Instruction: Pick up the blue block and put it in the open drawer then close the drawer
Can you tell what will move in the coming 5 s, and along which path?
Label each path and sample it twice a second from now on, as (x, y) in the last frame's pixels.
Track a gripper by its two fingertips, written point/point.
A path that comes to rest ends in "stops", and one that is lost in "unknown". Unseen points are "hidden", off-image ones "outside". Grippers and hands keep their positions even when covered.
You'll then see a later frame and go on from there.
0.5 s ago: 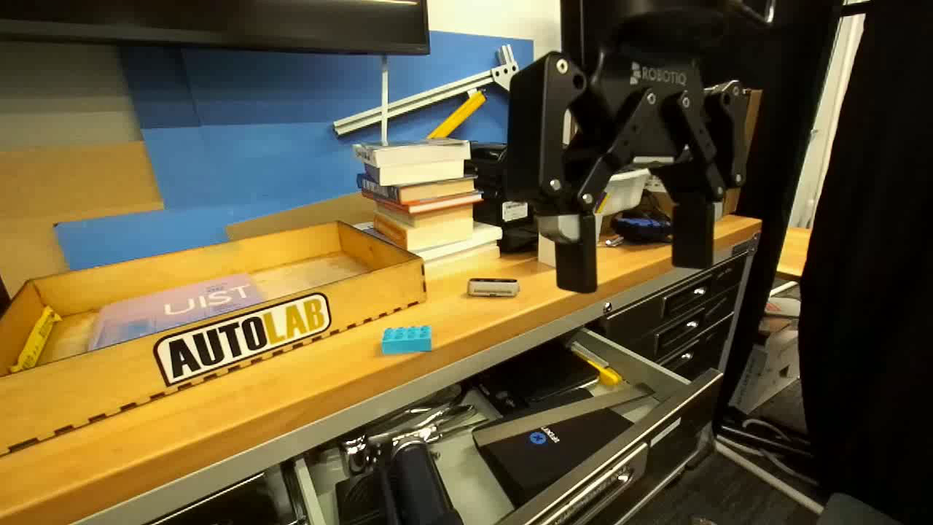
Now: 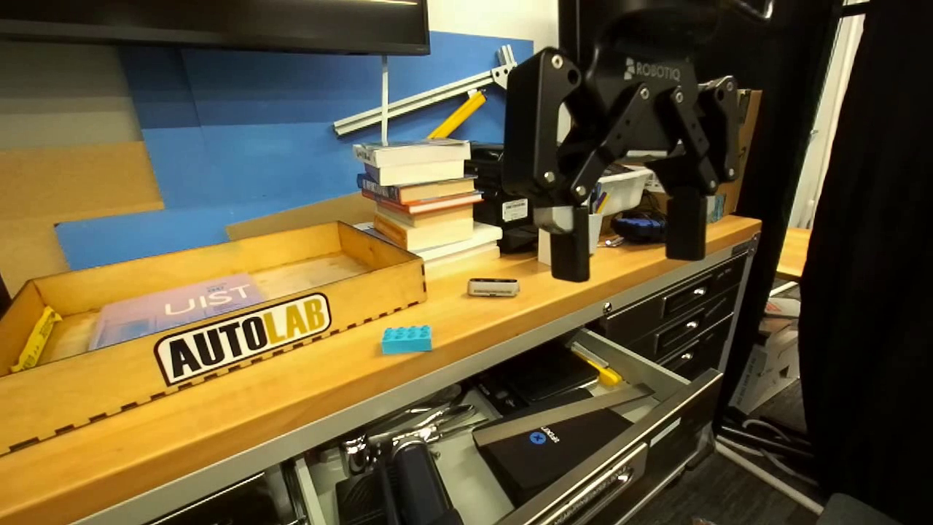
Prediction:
blue toy block: (407, 340) (407, 340) (407, 340) (407, 340) (405, 335) (407, 331) (413, 331) (416, 336) (452, 366) (493, 393) (535, 437)
gripper: (677, 255)/(574, 273) (526, 250)/(449, 259) (446, 290)/(381, 302) (425, 319)/(361, 333) (426, 323)/(364, 333) (434, 332)/(372, 337) (429, 340)/(381, 341) (430, 342)/(412, 342) (465, 372)/(444, 372) (511, 412)/(492, 407) (525, 430)/(481, 414)

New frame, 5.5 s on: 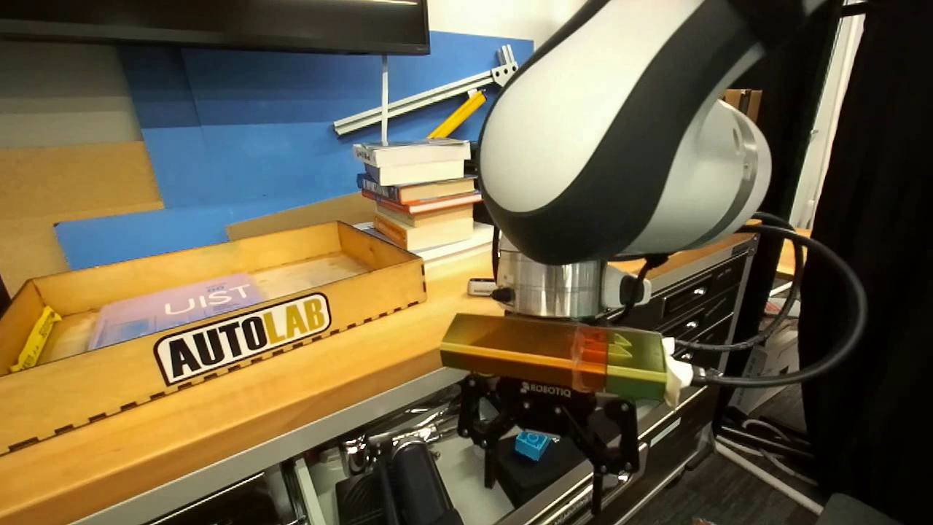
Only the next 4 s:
black-fronted metal drawer: (510, 442) (513, 443) (517, 446) (519, 447) (486, 431) (463, 420) (449, 413) stops
gripper: (591, 504)/(495, 482) outside outside outside outside (525, 485)/(455, 478) (506, 459)/(445, 438) (529, 444)/(462, 421) (564, 366)/(477, 372)

